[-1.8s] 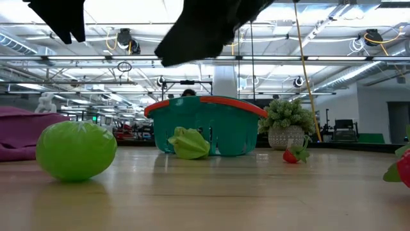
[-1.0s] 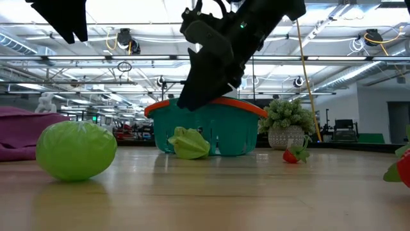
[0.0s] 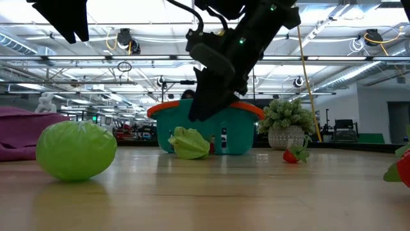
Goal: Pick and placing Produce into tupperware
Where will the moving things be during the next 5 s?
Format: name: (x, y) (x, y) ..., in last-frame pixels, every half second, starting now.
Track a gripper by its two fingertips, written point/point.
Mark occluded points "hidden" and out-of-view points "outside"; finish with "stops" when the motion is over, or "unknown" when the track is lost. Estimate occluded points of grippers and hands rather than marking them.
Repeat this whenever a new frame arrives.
green toy starfruit: (190, 143) (184, 143) (177, 143) (176, 143) (176, 143) (175, 143) (172, 143) (170, 143) (169, 143) (167, 143) (166, 142)
robot's right gripper: (192, 118)/(200, 119) (185, 116)/(195, 119) (189, 142)/(199, 141) (178, 127)/(187, 128) (177, 127)/(187, 127) (169, 122)/(180, 125) (168, 132)/(178, 134) (168, 132)/(178, 134) (170, 132)/(176, 134) (173, 134)/(177, 135) (179, 137)/(180, 137)

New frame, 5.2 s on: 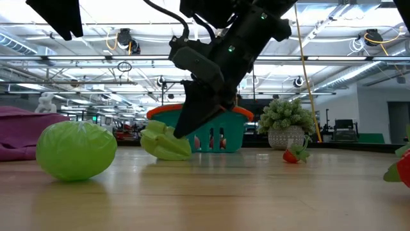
green toy starfruit: (165, 141) (181, 141) (203, 142) (225, 144) (226, 144) (225, 143) (222, 142) (222, 142) (222, 141) (223, 141) (222, 138)
robot's right gripper: (182, 139)/(182, 139) (200, 140)/(200, 140) (226, 144)/(226, 144) (237, 134)/(238, 134) (232, 133)/(236, 134) (219, 131)/(225, 134) (216, 138)/(222, 141) (219, 139)/(224, 143) stops

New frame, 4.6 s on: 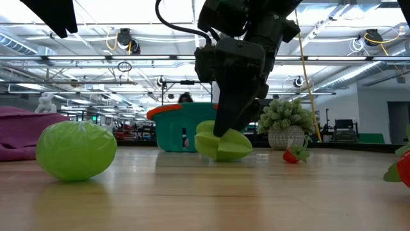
green toy starfruit: (223, 141) (222, 137) (221, 133) (220, 129) (210, 65) (210, 69) (215, 98) (220, 120) (221, 126) (220, 129) (219, 132)
robot's right gripper: (220, 137)/(225, 145) (220, 138)/(224, 144) (220, 138)/(223, 143) (216, 122)/(219, 128) (206, 57)/(209, 66) (205, 58)/(209, 63) (205, 98)/(210, 101) (210, 114)/(215, 116) (214, 116)/(218, 118) (217, 120)/(221, 122) (217, 119)/(221, 122)

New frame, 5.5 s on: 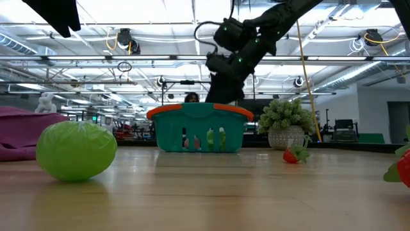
small red strawberry with stem: (295, 155) (295, 155) (295, 155) (295, 155) (295, 155) (299, 154) (309, 154) (313, 154) stops
robot's left gripper: (68, 37)/(78, 31) (68, 37)/(78, 31) (76, 35)/(86, 24) (90, 38)/(100, 22) (88, 45)/(98, 27) stops
robot's right gripper: (205, 106)/(210, 110) (223, 38)/(222, 53) (308, 102)/(306, 112) (314, 129)/(311, 136) (299, 126)/(299, 135) (286, 127)/(290, 136) (288, 152)/(291, 158) (291, 153)/(293, 159) (293, 140)/(295, 144) (306, 140)/(307, 145) (311, 156)/(311, 158)

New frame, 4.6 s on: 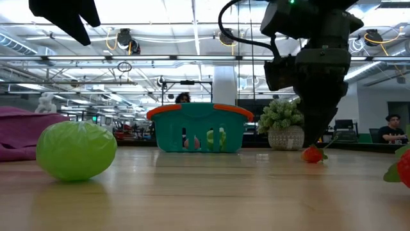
small red strawberry with stem: (313, 154) (313, 154) (315, 153) (313, 149) (297, 129) (239, 72) (219, 74) (217, 113) (212, 132) (208, 140) (206, 144)
robot's right gripper: (308, 140)/(309, 145) (311, 157)/(311, 159) (309, 158)/(310, 159) (307, 156)/(307, 157) (294, 138)/(295, 141) (225, 65)/(226, 70) (211, 71)/(214, 74) (211, 114)/(213, 115) (208, 122)/(211, 125) (202, 115)/(206, 120) (217, 17)/(218, 29)

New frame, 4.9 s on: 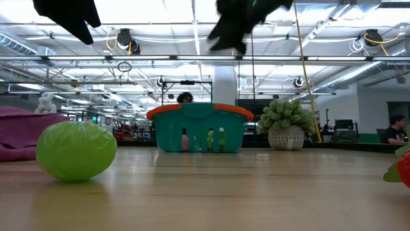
robot's left gripper: (92, 44)/(98, 27) (90, 44)/(98, 26) (102, 31)/outside (112, 28)/outside (126, 12)/outside (128, 10)/outside (129, 11)/outside (130, 10)/outside (131, 11)/outside (136, 16)/outside (135, 16)/outside
robot's right gripper: (205, 43)/(207, 52) outside outside outside outside outside outside outside outside outside outside

